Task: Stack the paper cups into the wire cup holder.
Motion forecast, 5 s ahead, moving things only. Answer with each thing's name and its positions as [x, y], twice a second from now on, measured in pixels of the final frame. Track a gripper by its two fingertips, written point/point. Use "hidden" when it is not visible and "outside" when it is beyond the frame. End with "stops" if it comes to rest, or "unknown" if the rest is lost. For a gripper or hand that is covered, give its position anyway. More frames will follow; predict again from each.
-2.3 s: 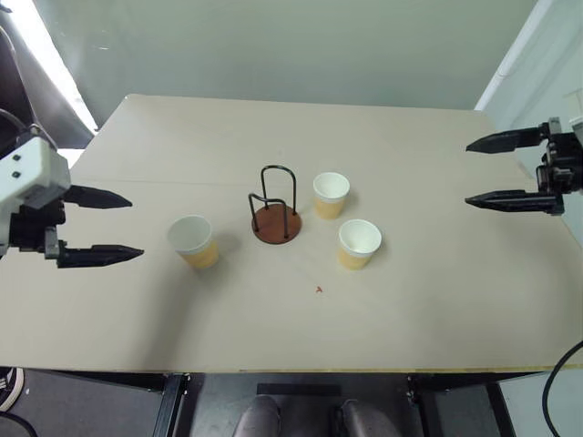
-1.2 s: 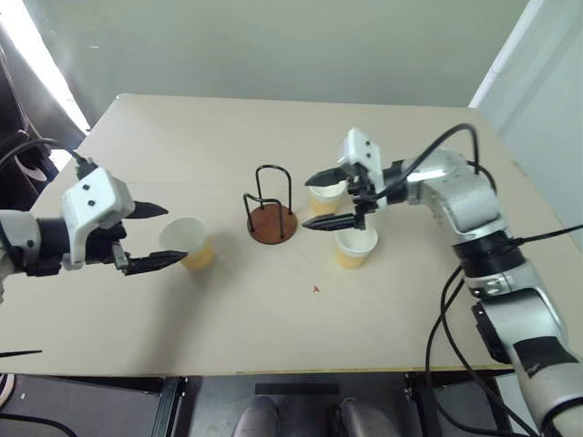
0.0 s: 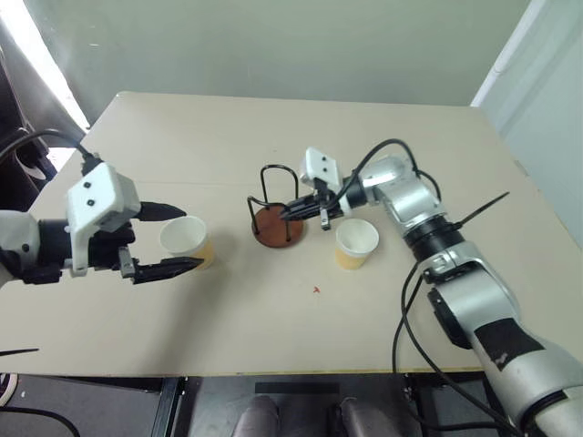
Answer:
black wire cup holder with wooden base: [276, 210] [293, 242] [309, 281] stops
yellow and white paper cup: [354, 243] [354, 243] [354, 243] [354, 243] [354, 243] [354, 243] [377, 198] [320, 231] [311, 264] [308, 277] [308, 277]
left gripper: [187, 214]/[204, 260] [201, 241]/[211, 290] [223, 271]/[225, 322] [214, 257]/[218, 305] [219, 249]/[226, 297] [218, 249]/[226, 297] [218, 246]/[226, 294] [223, 245]/[230, 293] [217, 246]/[227, 294] [206, 243]/[218, 291] [200, 219]/[220, 265]
right gripper: [281, 212]/[280, 218] [304, 242]/[308, 250] [325, 277]/[334, 289] [360, 213]/[377, 262] [354, 222]/[370, 267] [353, 248]/[356, 265] [390, 202]/[381, 219] [338, 230]/[331, 251] [321, 202]/[336, 243] [319, 188]/[331, 228] [326, 190]/[326, 219]

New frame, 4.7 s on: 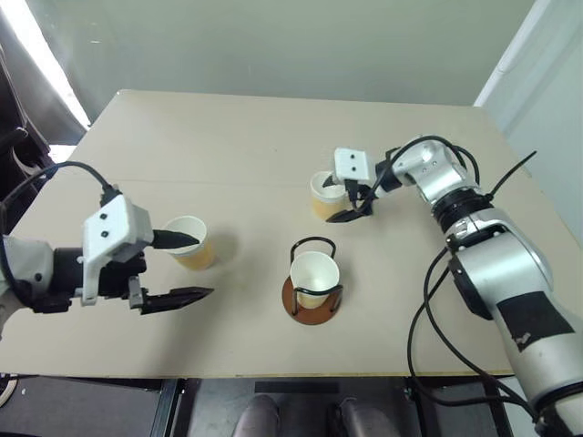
yellow and white paper cup: [325, 195] [328, 195] [327, 203] [324, 215] [316, 229] [316, 247] [311, 264] [310, 270] stops
yellow and white paper cup: [187, 243] [187, 243] [187, 243] [187, 243] [187, 243] [187, 243] [187, 243] [187, 243] [187, 243] [187, 243] [209, 234]
left gripper: [200, 241]/[214, 290] [200, 205]/[224, 249] [201, 205]/[220, 253] [201, 218]/[213, 271] [200, 230]/[208, 287] [191, 230]/[201, 287] [179, 222]/[193, 276] [158, 214]/[176, 263] [158, 221]/[172, 259] [188, 240]/[191, 262] [210, 236]/[214, 242]
right gripper: [322, 186]/[326, 220] [328, 193]/[326, 218] [331, 205]/[325, 226] [336, 213]/[327, 237] [332, 226]/[323, 250] [328, 249]/[322, 269] [323, 232]/[339, 264] [364, 169]/[379, 216] [410, 145]/[419, 192] [420, 174]/[430, 230] [420, 176]/[431, 237]

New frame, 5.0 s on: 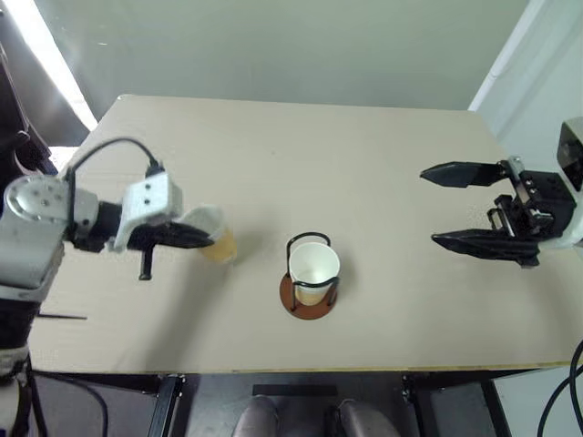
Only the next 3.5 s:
yellow and white paper cup: [209, 234] [301, 183] [311, 211] [316, 228] [321, 247] [318, 253] [316, 259] [314, 262]
left gripper: [210, 236]/[214, 242] [282, 178]/[290, 192] [295, 211]/[299, 223] [303, 231]/[305, 242] [310, 252]/[309, 260] outside outside outside
right gripper: [420, 176]/[431, 237] [406, 251]/[430, 323] [427, 240]/[446, 310] [454, 222]/[469, 291] [484, 208]/[497, 277] [506, 193]/[515, 238] [529, 178]/[533, 199] [555, 170]/[556, 178]

